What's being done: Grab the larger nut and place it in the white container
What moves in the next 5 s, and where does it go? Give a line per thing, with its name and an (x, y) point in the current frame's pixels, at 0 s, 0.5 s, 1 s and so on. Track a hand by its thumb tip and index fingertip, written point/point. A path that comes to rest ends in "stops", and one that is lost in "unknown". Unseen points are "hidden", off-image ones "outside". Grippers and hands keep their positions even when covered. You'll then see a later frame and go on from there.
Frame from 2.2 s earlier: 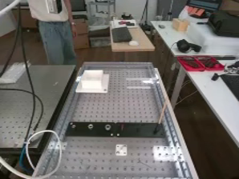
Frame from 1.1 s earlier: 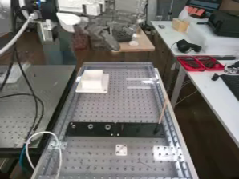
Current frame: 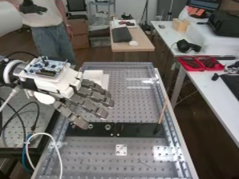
five-fingered robot hand: (84, 98)/(105, 98) (86, 116)/(99, 114) (88, 117)/(96, 115) (88, 121)/(96, 120) (88, 125)/(96, 123) (88, 125)/(94, 123) (88, 126)/(95, 124) (89, 127)/(95, 125) (89, 127)/(96, 125) (89, 127)/(94, 125) (88, 127)/(93, 126)
human hand (black glove) on the left: (42, 8)/(48, 10) (42, 19)/(49, 21) (43, 22)/(50, 24) (43, 23)/(50, 25) (43, 24)/(50, 26) (43, 24)/(50, 26) (43, 25)/(50, 27) stops

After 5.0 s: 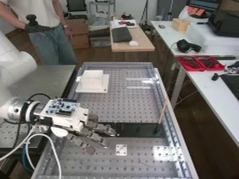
five-fingered robot hand: (88, 127)/(93, 126) (89, 127)/(94, 127) (90, 125)/(95, 124) (94, 113)/(99, 112) (97, 93)/(102, 92) (97, 78)/(103, 76) (95, 72)/(101, 70) (94, 73)/(103, 71) (93, 75)/(106, 71) (96, 68)/(113, 62) (103, 51)/(126, 43)
human hand (black glove) on the left: (44, 27)/(51, 29) (45, 27)/(52, 29) (45, 26)/(52, 27) (47, 19)/(54, 21) (50, 15)/(57, 15) (53, 13)/(60, 14) (53, 13)/(60, 14) (53, 14)/(59, 15) (52, 12)/(58, 13) (51, 2)/(58, 2) outside
human hand (bare) on the right: (68, 37)/(70, 40) (68, 36)/(70, 40) (68, 36)/(71, 40) (69, 36)/(71, 40) (69, 36)/(71, 40) (68, 36)/(70, 40) (66, 36)/(69, 40) (66, 36)/(69, 39) (67, 36)/(70, 39) (76, 34)/(79, 37) (100, 31)/(106, 33)

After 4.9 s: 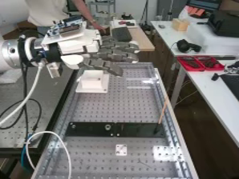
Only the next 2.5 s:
five-fingered robot hand: (101, 52)/(122, 45) (110, 47)/(140, 36) (113, 48)/(144, 38) (112, 45)/(144, 36) (109, 40)/(139, 30) (105, 33)/(134, 23)

